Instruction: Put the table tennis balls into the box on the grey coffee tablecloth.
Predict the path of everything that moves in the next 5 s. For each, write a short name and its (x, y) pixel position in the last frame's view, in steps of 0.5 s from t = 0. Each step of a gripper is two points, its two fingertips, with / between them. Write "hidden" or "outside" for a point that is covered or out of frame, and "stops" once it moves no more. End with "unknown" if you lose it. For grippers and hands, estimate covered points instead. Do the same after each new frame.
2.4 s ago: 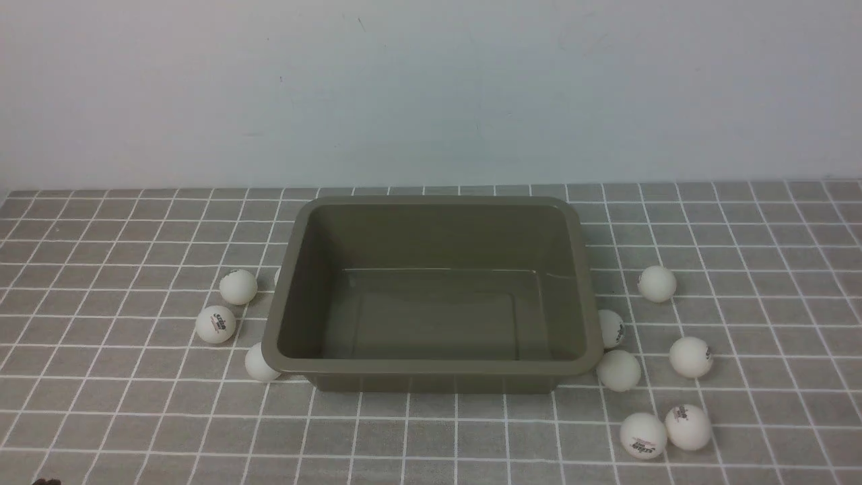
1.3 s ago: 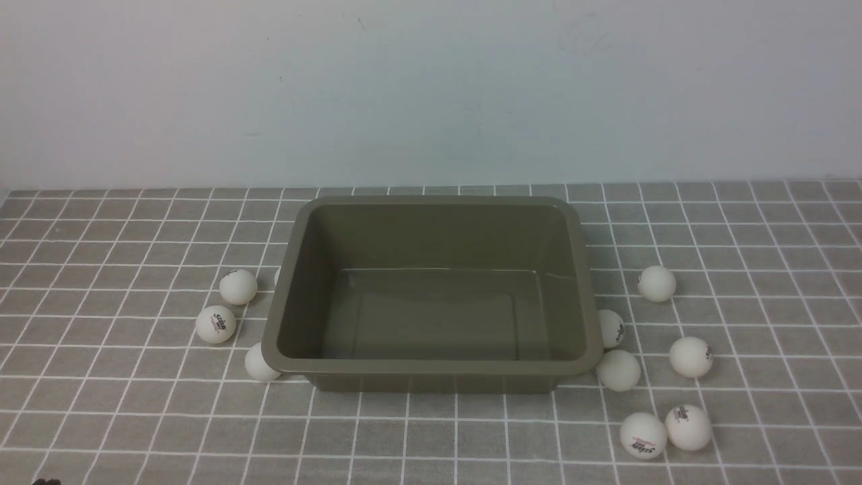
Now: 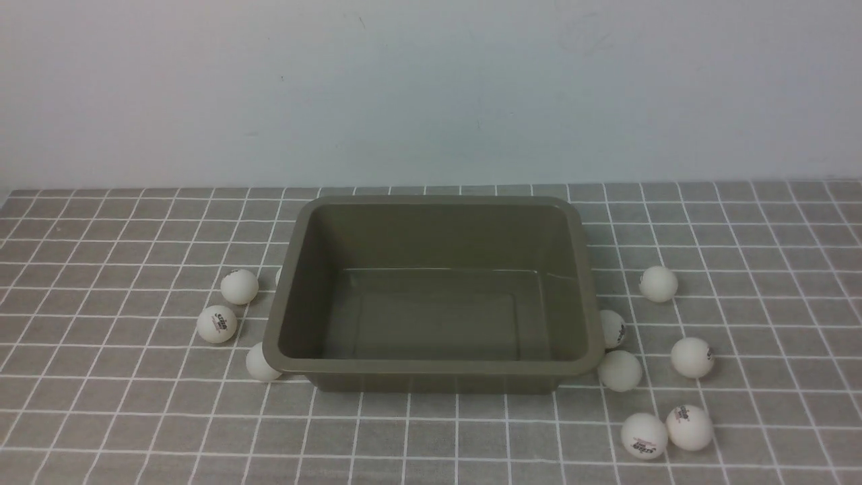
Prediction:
white table tennis ball: (215, 323) (215, 323) (215, 323) (212, 323) hidden hidden (365, 334) (409, 323) (449, 330) (475, 349) (478, 356)
white table tennis ball: (691, 357) (691, 357) (691, 357) (691, 357) (691, 357) (691, 357) (691, 355) (692, 332) (701, 286) (713, 256) (718, 225)
white table tennis ball: (688, 427) (688, 427) (688, 427) (688, 427) (688, 427) hidden hidden (685, 368) (668, 325) (653, 309) (637, 302)
robot's left gripper: outside (182, 405)/(182, 405) (181, 273)/(184, 273) (191, 318)/(239, 319) (185, 332)/(217, 335) (299, 250)/(331, 257) (319, 256)/(373, 269) (196, 146)/(196, 146) (124, 226)/(124, 226) (140, 237)/(140, 237) (133, 231)/(133, 231)
robot's right gripper: outside (840, 378)/(840, 378) (834, 369)/(835, 369) (834, 361)/(836, 361) (829, 383)/(843, 384) (708, 404)/(759, 400) (681, 415)/(729, 412) (709, 413)/(715, 413) (705, 334)/(720, 333) (723, 218)/(775, 225) (698, 249)/(738, 255)

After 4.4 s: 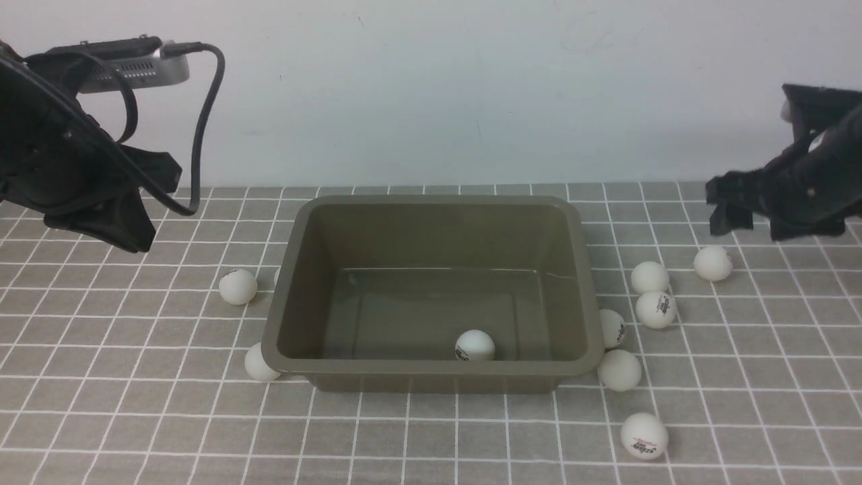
white table tennis ball: (474, 348) (477, 354) (481, 361) (475, 359) (464, 359) (459, 357) (460, 357) (459, 357) (478, 358) (492, 358) (480, 357)
white table tennis ball: (238, 287) (238, 287) (238, 287) (238, 287) (235, 284) (232, 278) (280, 275) (357, 273) (353, 287) (350, 291) (343, 321)
white table tennis ball: (713, 263) (717, 231) (722, 199) (539, 255) (469, 324) (439, 322) (421, 331) (406, 340) (430, 340) (447, 334) (447, 333)
white table tennis ball: (656, 310) (640, 303) (624, 296) (624, 296) (625, 297) (626, 298) (628, 299) (628, 299) (628, 299) (623, 301) (617, 302)
white table tennis ball: (651, 279) (649, 279) (648, 279) (651, 279) (651, 279) (652, 280) (653, 282) (653, 282) (653, 282) (663, 282) (660, 246)
robot's left gripper: (142, 240)/(142, 240) (135, 232)/(135, 232) (113, 228)/(113, 228) (172, 260)/(196, 260) (198, 283)/(247, 285) (222, 269)/(249, 270) (211, 232)/(239, 233) (342, 237)/(370, 244) (306, 209)/(344, 216) (110, 157)/(110, 157) (128, 303)/(128, 303)
robot's right gripper: (719, 231)/(771, 237) (698, 239)/(743, 246) (692, 203)/(724, 208) (496, 246)/(532, 239) (550, 174)/(604, 163) (621, 139)/(674, 135) (623, 140)/(677, 136) (710, 195)/(769, 194) (647, 271)/(697, 276) (639, 280)/(686, 287) (647, 220)/(679, 226)

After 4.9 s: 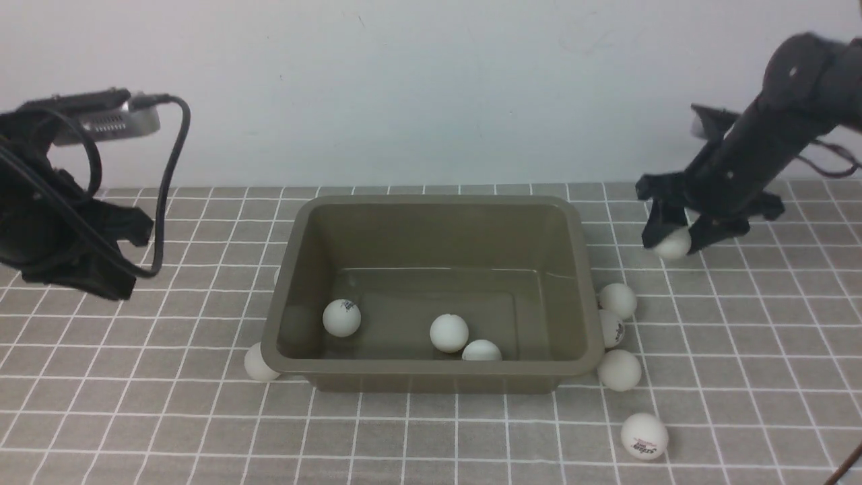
white table tennis ball: (341, 318) (356, 338) (371, 357) (390, 362) (406, 361) (408, 360) stops
white table tennis ball: (264, 361) (264, 361) (264, 361) (258, 362) (266, 360) (320, 349) (372, 339) (401, 328) (415, 322) (427, 317) (430, 317)
white table tennis ball: hidden hidden hidden hidden (291, 279) (291, 279) (291, 279) (291, 279) (291, 279) (291, 279) (270, 274)
white table tennis ball: (448, 333) (438, 336) (428, 340) (431, 342) (439, 342) (441, 341) (442, 339) (442, 339) (446, 340) (451, 341) (453, 341)
white table tennis ball: (672, 241) (579, 275) (486, 309) (460, 319) (465, 317) (468, 315) stops
white table tennis ball: (642, 435) (642, 435) (642, 435) (642, 435) (642, 435) (642, 435) (644, 435) (662, 436) (598, 387) (521, 330) (508, 317)
olive plastic box: (434, 292) (434, 292) (434, 292) (440, 293) (447, 294) stops
robot's left gripper: (122, 285)/(122, 285) (188, 323)/(195, 323) (216, 344)/(261, 349) (243, 355)/(286, 356) (233, 360)/(263, 363) (297, 230)/(329, 235) (339, 274)/(389, 286) (199, 195)/(201, 195) (218, 243)/(229, 242) (246, 279)/(285, 277) (276, 278)/(313, 276)
robot's right gripper: (649, 243)/(682, 249) (499, 214)/(532, 211) (499, 213)/(555, 197) (504, 189)/(560, 174) (541, 200)/(590, 182) (714, 268)/(714, 268) (647, 405)/(676, 400) (634, 437)/(672, 428) (605, 268)/(642, 265) (521, 249)/(576, 242) (541, 231)/(596, 218)

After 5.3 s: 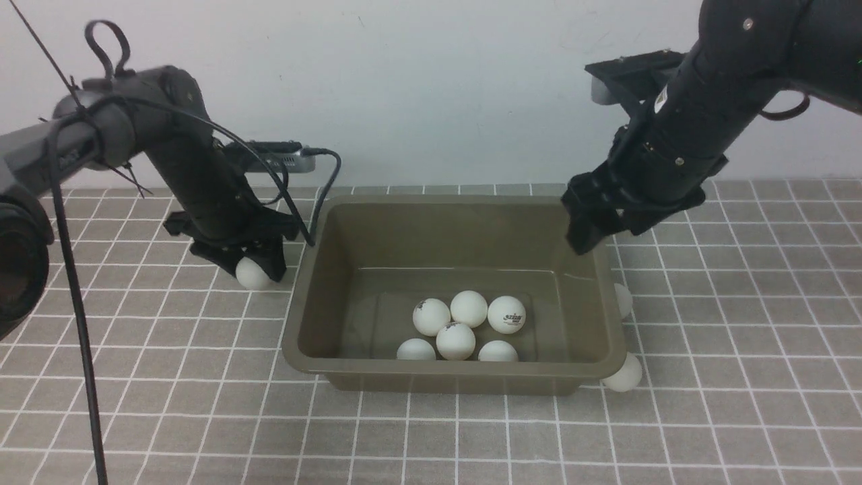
white table tennis ball: (497, 358) (495, 358) (483, 357) (469, 356) stops
white table tennis ball: (416, 357) (415, 357) (406, 353) (394, 349) (382, 346) (377, 346) (380, 346) (383, 346) stops
white table tennis ball: (431, 317) (431, 317) (422, 315) (411, 314) stops
white table tennis ball: (253, 271) (354, 229) (380, 257) (378, 302) (376, 303) (376, 303) (376, 303) (376, 303) (376, 303) (372, 302) (368, 300)
white table tennis ball: (455, 341) (455, 341) (448, 338) (440, 334) stops
white table tennis ball: (467, 309) (467, 309) (457, 305) (444, 301) (438, 293) stops
white table tennis ball: (506, 314) (506, 314) (495, 313) (479, 311) (469, 307) stops
white table tennis ball: (620, 370) (620, 370) (620, 370) (622, 366) (644, 336) (536, 246) (515, 305) (515, 311) (515, 312) (516, 331) (517, 351)
white table tennis ball: hidden hidden hidden (602, 329) (602, 329) (602, 329) (602, 329) (606, 329) (611, 330) (576, 311) (539, 291)
olive plastic box: (454, 294) (454, 294) (440, 291) (422, 288) stops
robot's left gripper: (251, 273)/(280, 275) (346, 178)/(374, 184) (352, 258)/(396, 273) (355, 223)/(363, 225) (251, 99)/(251, 99) (184, 96)/(184, 96) (170, 135)/(170, 135) (170, 138)/(170, 138) (171, 138)/(171, 138) (178, 137)/(178, 137) (187, 134)/(187, 134)
robot's right gripper: (582, 239)/(630, 224) (697, 310)/(698, 310) (621, 351)/(666, 342) (603, 374)/(657, 361) (623, 353)/(658, 344) (513, 232)/(547, 227) (631, 232)/(667, 221) (599, 281)/(638, 278) (585, 331)/(629, 333) (607, 277)/(643, 276) (505, 248)/(550, 239)

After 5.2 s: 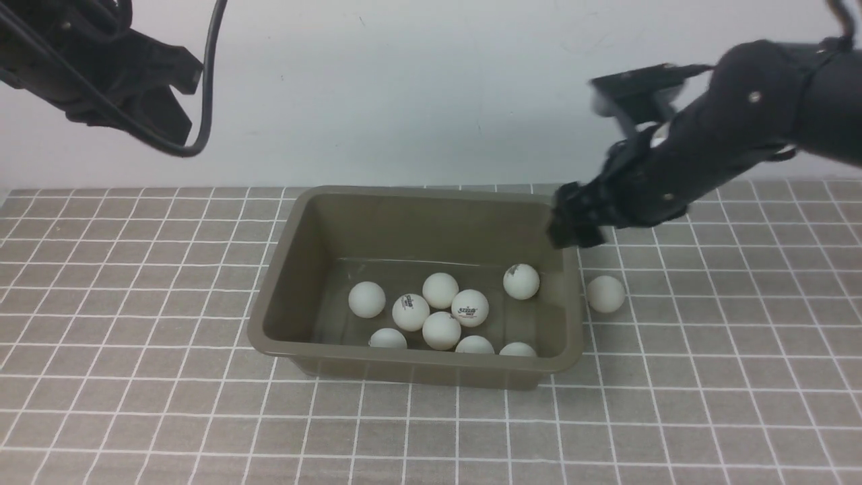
white table tennis ball: (411, 311) (412, 308) (412, 307) (412, 307) (407, 310) (401, 312) (395, 315) stops
white table tennis ball: (366, 299) (337, 297) (330, 307) (335, 307) stops
white table tennis ball: (440, 330) (437, 330) (436, 330) (436, 330) (423, 337) stops
white table tennis ball: (605, 294) (605, 294) (616, 292) (544, 194) (494, 306) (477, 297) (460, 287) stops
white table tennis ball: (440, 290) (440, 290) (440, 290) (440, 290) (428, 278) (423, 281) (417, 285) stops
white table tennis ball: (469, 307) (469, 307) (469, 307) (469, 307) (455, 314) (447, 312) (440, 311) stops
robot's left gripper: (177, 133)/(177, 133) (153, 166)/(153, 166) (154, 167)/(154, 167) (157, 166)/(157, 166) (152, 206)/(152, 206) (122, 230)/(122, 230) (104, 234)/(104, 234) outside outside outside outside
robot's right gripper: (563, 233)/(615, 218) (618, 268)/(655, 267) (596, 297)/(626, 296) (523, 195)/(554, 191) (556, 165)/(595, 156) outside outside stops

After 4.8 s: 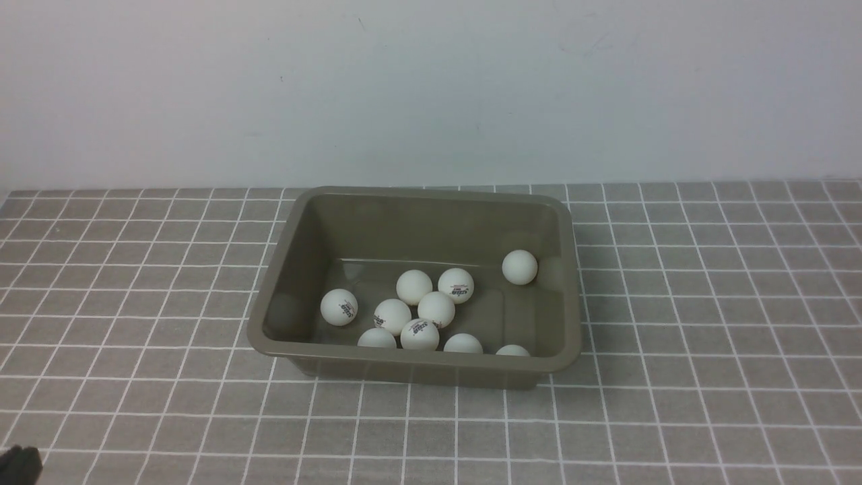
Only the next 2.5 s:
robot's left gripper: (18, 459)/(18, 459) outside stops

